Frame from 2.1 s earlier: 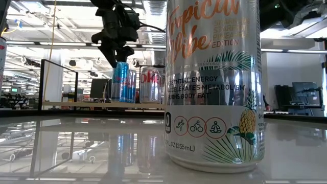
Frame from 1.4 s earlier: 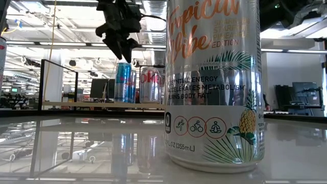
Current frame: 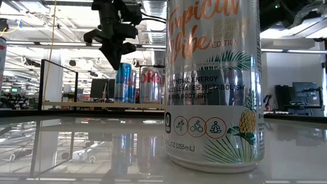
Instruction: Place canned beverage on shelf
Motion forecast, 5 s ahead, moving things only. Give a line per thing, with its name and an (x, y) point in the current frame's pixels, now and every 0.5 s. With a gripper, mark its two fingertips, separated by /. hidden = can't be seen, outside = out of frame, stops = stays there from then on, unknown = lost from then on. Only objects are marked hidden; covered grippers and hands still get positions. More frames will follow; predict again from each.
robot's left gripper: (117, 69)/(117, 69) (118, 71)/(118, 71) (114, 72)/(114, 72) (108, 50)/(108, 50) outside outside outside outside outside outside outside
robot's right gripper: (193, 62)/(198, 64) (193, 62)/(198, 64) (193, 62)/(198, 64) (193, 62)/(198, 64) (191, 57)/(196, 60) (188, 24)/(192, 41) outside/(280, 18) outside outside outside outside

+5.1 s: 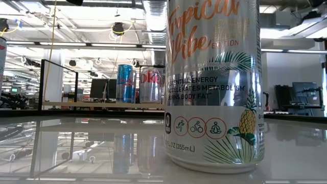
Celsius Peach Vibe can: hidden hidden hidden hidden hidden (141, 58) (145, 87) (138, 88) stops
robot's left gripper: outside outside outside outside outside outside outside outside (93, 10)/(90, 8) (131, 34)/(122, 31) (150, 54)/(143, 44)
robot's right gripper: outside outside outside outside (238, 19)/(240, 32) (151, 36)/(154, 46) (156, 67)/(158, 73) (149, 63)/(154, 71) (180, 62)/(181, 69) (235, 59)/(233, 62) (224, 61)/(224, 61)

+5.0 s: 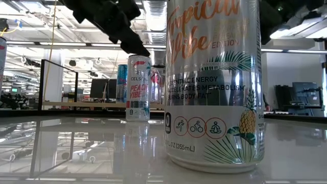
Celsius Peach Vibe can: (138, 88) (138, 88) (138, 88) (123, 83) (108, 77) (96, 74) (98, 79) stops
robot's left gripper: (150, 54)/(143, 44) (151, 66)/(146, 56) (147, 70)/(143, 64) (129, 46)/(124, 40) (106, 46)/(102, 43) (103, 59)/(101, 55) (105, 66)/(103, 61) (106, 64)/(103, 58) (107, 42)/(103, 30) (101, 46)/(96, 42) (97, 59)/(97, 59)
robot's right gripper: (224, 61)/(224, 61) (233, 75)/(234, 75) (232, 71)/(232, 71) (232, 71)/(232, 71) (231, 70)/(231, 70) stops

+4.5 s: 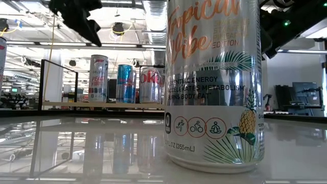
robot's left gripper: (101, 46)/(96, 42) (97, 59)/(97, 59) (96, 65)/(96, 65) (96, 67)/(96, 67) (97, 67)/(97, 67) (97, 68)/(97, 68) (92, 75)/(92, 75) (92, 83)/(92, 83) (95, 76)/(95, 76) (97, 84)/(97, 84) (100, 84)/(100, 84)

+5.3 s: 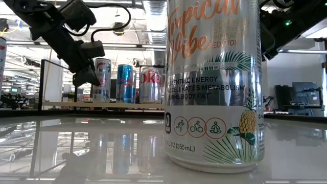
robot's left gripper: (101, 83)/(101, 83) (103, 87)/(103, 87) (103, 90)/(103, 90) (102, 88)/(102, 88) (102, 89)/(102, 89) (102, 90)/(102, 90) (100, 74)/(100, 74) (98, 51)/(98, 51) (77, 0)/(77, 0) (69, 13)/(69, 13) (67, 12)/(67, 12)
robot's right gripper: (230, 71)/(230, 71) (230, 71)/(230, 71) (230, 71)/(230, 71) (230, 71)/(230, 71) (230, 71)/(230, 71) (230, 71)/(230, 71) (230, 71)/(230, 71) (223, 69)/(223, 69) (221, 69)/(222, 69) (221, 69)/(221, 70) (217, 59)/(217, 59)

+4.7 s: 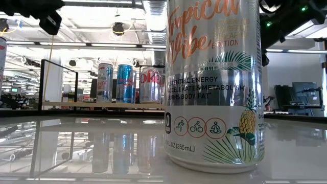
Celsius Tropical Vibe can: (214, 82) (214, 82) (214, 82) (214, 82) (214, 82) (214, 82) (214, 82) (214, 83) (214, 83) (173, 61) (138, 53)
robot's left gripper: (64, 3)/(64, 3) (67, 17)/(67, 17) (68, 23)/(68, 23) (68, 22)/(68, 22) (68, 23)/(68, 23) (68, 23)/(68, 23) (68, 23)/(68, 23) (68, 23)/(68, 23) (68, 23)/(68, 23) (68, 23)/(68, 23) (71, 16)/(71, 16)
robot's right gripper: (220, 69)/(221, 69) (213, 43)/(214, 44) outside outside outside outside outside outside/(186, 10) outside/(184, 3) outside (135, 0)/(132, 14)

